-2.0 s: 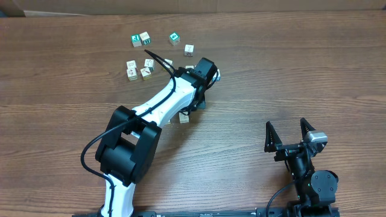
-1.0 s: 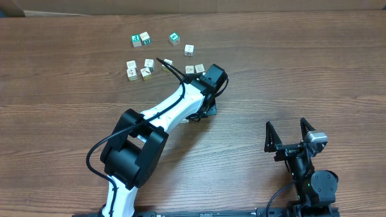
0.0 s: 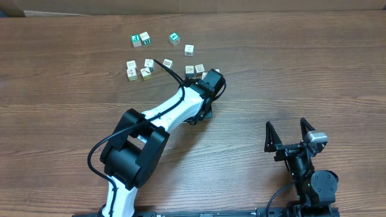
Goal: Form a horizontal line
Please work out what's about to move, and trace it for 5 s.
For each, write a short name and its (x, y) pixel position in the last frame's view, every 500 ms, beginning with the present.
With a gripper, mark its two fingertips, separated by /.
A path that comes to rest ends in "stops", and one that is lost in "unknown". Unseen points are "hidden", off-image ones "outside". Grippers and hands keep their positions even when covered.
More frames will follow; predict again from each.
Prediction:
cream letter block: (184, 118) hidden (176, 118) (175, 118) (174, 118) (174, 118) (174, 118) (174, 118) (174, 118) hidden hidden
robot's left gripper: (191, 114)/(192, 114) (187, 116)/(187, 116) (182, 116)/(182, 116) (180, 116)/(180, 116) (180, 116)/(180, 116) (182, 113)/(192, 113) (184, 83)/(196, 82) (165, 26)/(184, 21) (206, 72)/(206, 72) (211, 81)/(211, 81) (210, 77)/(210, 77)

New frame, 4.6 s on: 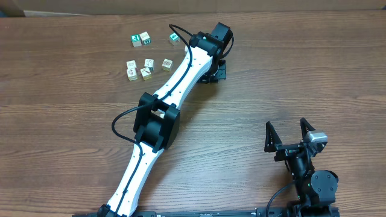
letter block with green side: hidden hidden (203, 73) (203, 73) (203, 73) hidden hidden hidden hidden (210, 68) (210, 68)
robot's left gripper: (212, 79)/(212, 79) (209, 77)/(209, 77) (194, 78)/(194, 78) (181, 72)/(182, 72) (192, 77)/(192, 77) (205, 73)/(206, 73) (201, 82)/(201, 82) (177, 64)/(177, 64) (179, 53)/(195, 51) (186, 62)/(197, 61) (180, 63)/(193, 61)

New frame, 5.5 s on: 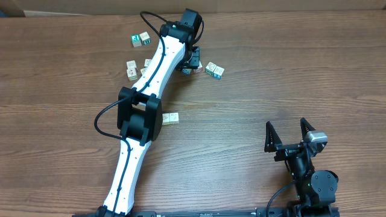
letter block with red side: (197, 66) (197, 66) (197, 66) (197, 66) hidden hidden hidden hidden hidden (227, 88) (223, 94)
letter block with teal-blue side: (187, 69) (180, 68) (177, 68) (177, 68) hidden hidden hidden (177, 68) stops
robot's left gripper: (180, 65)/(192, 65) (171, 66)/(181, 67) (175, 49)/(190, 47) (189, 60)/(203, 56) (190, 69)/(201, 66) (188, 68)/(197, 65) (190, 57)/(197, 56) (186, 61)/(191, 60) (192, 52)/(198, 52) (222, 70)/(228, 71) (212, 104)/(217, 105)

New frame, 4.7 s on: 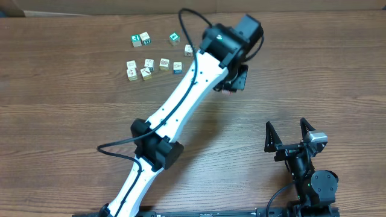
letter block with red side: (227, 88) (221, 98) (215, 108) (210, 116) stops
robot's left gripper: (223, 85)/(229, 86) (211, 108)/(216, 109) (207, 114)/(213, 114) (202, 117)/(215, 116) (200, 117)/(216, 116) (199, 116)/(217, 115) (200, 95)/(221, 95) (200, 91)/(219, 92) (206, 91)/(216, 91) (207, 89)/(217, 90) (204, 89)/(221, 90)

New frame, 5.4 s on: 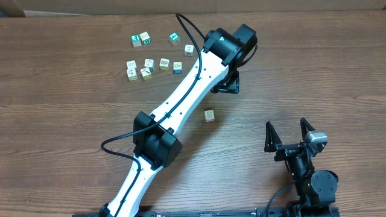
robot's left gripper: (201, 88)/(225, 89) (199, 87)/(229, 88) (201, 88)/(225, 89) (204, 89)/(223, 90) (203, 90)/(227, 91) (202, 91)/(227, 92) (204, 92)/(229, 94) (203, 107)/(226, 109) (203, 113)/(220, 114) (205, 115)/(216, 115) (203, 117)/(213, 117)

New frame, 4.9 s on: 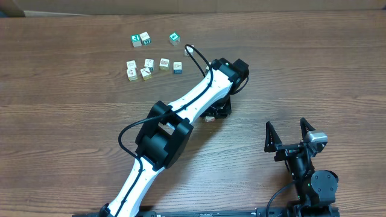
letter block with red side: (209, 116) (204, 114) (200, 112) (200, 112) (200, 112) (200, 112) (197, 113) (196, 114) stops
robot's left gripper: (203, 116)/(214, 116) (199, 115)/(205, 115) (195, 113)/(203, 113) (189, 113)/(205, 113) (201, 83)/(201, 83) (213, 100)/(213, 100) (201, 106)/(201, 106) (200, 107)/(200, 107) (204, 112)/(205, 112) (201, 114)/(201, 114) (198, 116)/(198, 116)

